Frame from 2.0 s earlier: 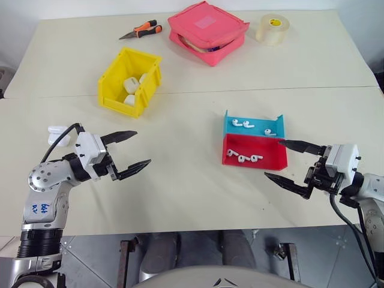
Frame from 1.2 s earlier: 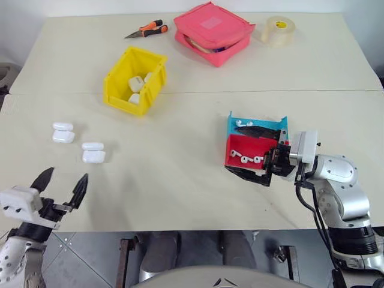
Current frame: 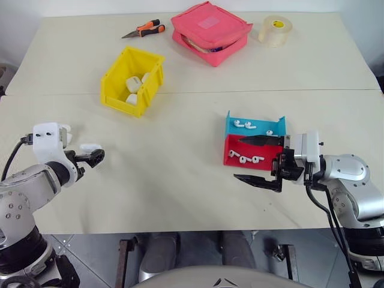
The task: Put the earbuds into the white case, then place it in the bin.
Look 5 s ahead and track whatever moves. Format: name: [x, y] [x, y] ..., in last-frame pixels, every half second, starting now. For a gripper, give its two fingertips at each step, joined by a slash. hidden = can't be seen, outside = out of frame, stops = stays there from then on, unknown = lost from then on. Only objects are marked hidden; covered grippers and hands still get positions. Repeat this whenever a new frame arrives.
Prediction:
white earbud charging case: [93, 153] [93, 153] [93, 153] [112, 132] [197, 128] [229, 142] [224, 144] stops
left gripper: [74, 151]/[103, 152] [80, 155]/[110, 157] [83, 155]/[105, 156] [104, 131]/[128, 140] [190, 122]/[210, 143] [222, 135]/[238, 162] [218, 138]/[233, 165] stops
right gripper: [238, 140]/[233, 175] [238, 136]/[230, 172] [237, 134]/[229, 170] [240, 134]/[231, 169] [287, 146]/[269, 178] [312, 162]/[291, 192] [283, 152]/[269, 181] [269, 151]/[258, 173] [266, 154]/[262, 163] [262, 154]/[258, 162] [261, 152]/[259, 159]

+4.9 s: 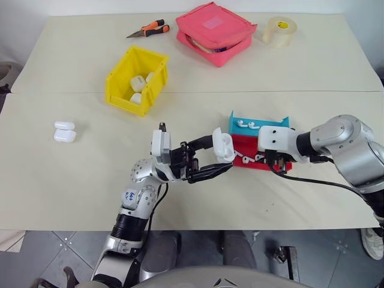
white earbud charging case: [223, 146] [224, 145] [223, 142] [222, 140] [222, 140] [221, 138] [220, 134] [221, 132] [215, 136] [209, 140] [210, 138]
white earbud: [260, 158] [262, 146] [243, 131] [232, 122] [229, 124] [227, 125] [225, 125] [226, 126] [219, 130] [212, 134] [213, 131]
left gripper: [217, 139]/[233, 164] [218, 139]/[234, 164] [218, 136]/[231, 161] [217, 135]/[230, 160] [217, 135]/[230, 159] [216, 133]/[229, 157] [215, 130]/[228, 154] [215, 128]/[228, 152] [209, 131]/[224, 155] [203, 134]/[219, 158] [204, 132]/[221, 155]
right gripper: [260, 155]/[257, 161] [262, 142]/[258, 151] [244, 126]/[238, 135] [232, 116]/[225, 125] [229, 118]/[223, 127] [230, 119]/[221, 133] [231, 119]/[220, 141] [237, 122]/[224, 151] [267, 113]/[254, 141] [297, 103]/[284, 132] [276, 106]/[268, 131]

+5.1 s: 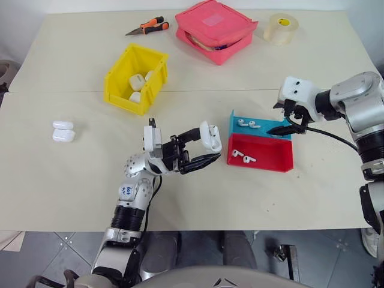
white earbud charging case: [211, 137] [211, 137] [211, 137] [211, 137] [213, 135] [218, 131] [218, 129] [217, 127] [217, 125] [208, 144] [189, 136]
white earbud: [214, 131] [214, 131] [214, 131] [214, 131] [216, 129] [221, 125] [222, 123] [221, 121] [220, 119] [213, 138] hidden
white earbud: hidden [277, 134] [275, 130] [274, 129] [269, 123] [252, 117] [231, 121] [226, 127] [222, 131] [214, 149] hidden
left gripper: [205, 131]/[221, 154] [205, 131]/[221, 154] [205, 131]/[221, 154] [205, 131]/[221, 154] [207, 129]/[224, 153] [212, 126]/[228, 150] [213, 125]/[228, 147] [212, 122]/[228, 145] [212, 121]/[225, 145] [208, 134]/[212, 159] [186, 128]/[195, 147]
right gripper: [273, 108]/[266, 133] [278, 115]/[275, 137] [273, 122]/[272, 134] [272, 123]/[271, 133] [267, 119]/[265, 127] [251, 113]/[247, 121] [230, 117]/[227, 124] [226, 122]/[223, 130] [226, 125]/[218, 141] [223, 138]/[222, 142] [228, 133]/[221, 144]

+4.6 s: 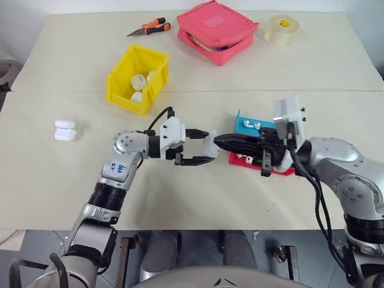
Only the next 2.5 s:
white earbud charging case: [211, 145] [183, 134] [156, 123] [132, 103] [130, 76] [134, 81]
left gripper: [210, 134]/[215, 158] [180, 126]/[190, 145] [150, 119]/[166, 131] [123, 103]/[144, 109] [119, 70]/[142, 75] [120, 77]/[143, 93]
right gripper: [215, 138]/[214, 142] [231, 132]/[222, 145] [247, 126]/[231, 148] [259, 121]/[237, 151] [258, 120]/[237, 151] [260, 122]/[241, 154]

